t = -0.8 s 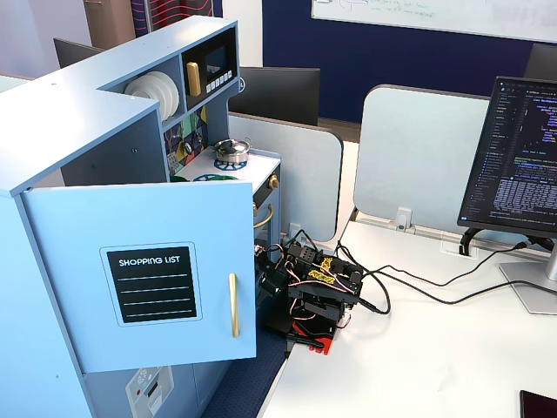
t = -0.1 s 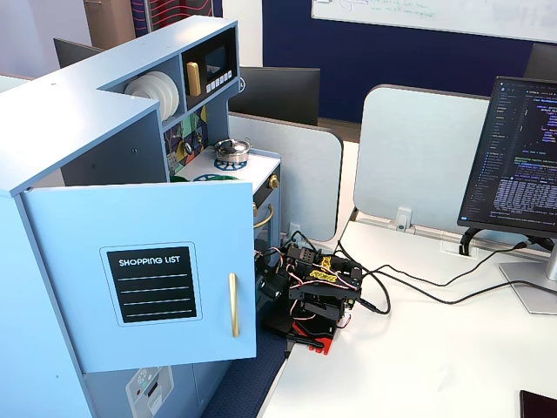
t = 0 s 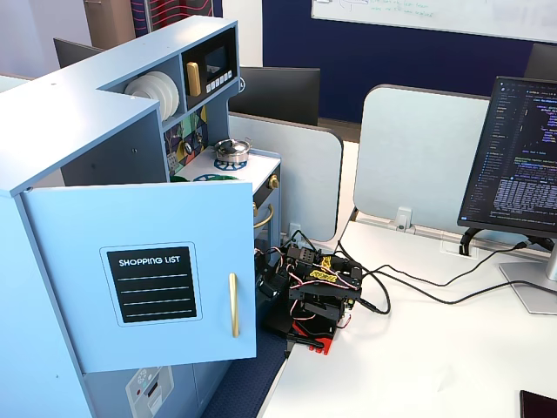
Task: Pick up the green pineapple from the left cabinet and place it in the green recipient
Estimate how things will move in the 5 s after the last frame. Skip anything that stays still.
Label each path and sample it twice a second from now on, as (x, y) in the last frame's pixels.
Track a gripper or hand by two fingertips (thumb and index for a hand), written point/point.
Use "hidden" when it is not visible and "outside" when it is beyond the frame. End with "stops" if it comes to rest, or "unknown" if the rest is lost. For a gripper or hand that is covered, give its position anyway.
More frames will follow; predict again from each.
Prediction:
black robot gripper: (237, 304)/(240, 298) (221, 291)/(226, 281) (205, 281)/(212, 267) (192, 279)/(200, 262) (178, 277)/(188, 258) (166, 276)/(178, 256) (159, 275)/(170, 256) (156, 274)/(164, 259) (153, 273)/(160, 260) (163, 267)/(170, 254) (188, 238)/(195, 225)

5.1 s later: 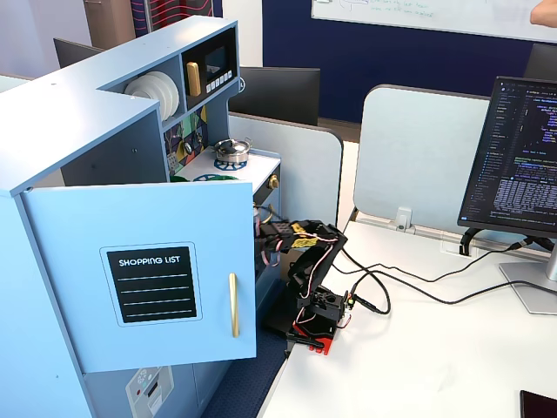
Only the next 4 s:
green toy pineapple: hidden (223, 164) (212, 154) (188, 156) (167, 172) hidden hidden hidden hidden
black robot gripper: (193, 232)/(200, 219) (206, 191)/(215, 179) (201, 164)/(210, 153) (178, 167)/(187, 155) (160, 179)/(171, 164) (164, 179)/(171, 165) (207, 235)/(213, 226) (233, 290)/(236, 284) (237, 303)/(240, 297)
human hand: outside outside outside outside (550, 33)/(540, 35) (555, 38)/(553, 40) outside outside outside

